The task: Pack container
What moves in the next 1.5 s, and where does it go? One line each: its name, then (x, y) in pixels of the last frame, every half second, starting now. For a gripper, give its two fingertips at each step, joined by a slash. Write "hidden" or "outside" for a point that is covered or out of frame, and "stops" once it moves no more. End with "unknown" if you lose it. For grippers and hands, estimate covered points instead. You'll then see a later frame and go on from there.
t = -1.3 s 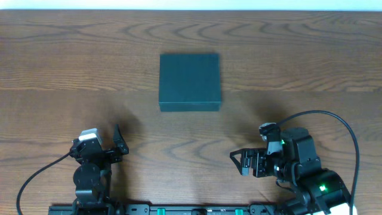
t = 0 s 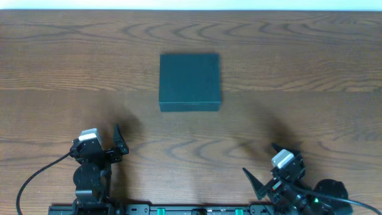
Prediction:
right gripper: (243, 168)/(272, 143) (237, 171)/(263, 148) (233, 175)/(256, 151) (233, 175)/(256, 151)

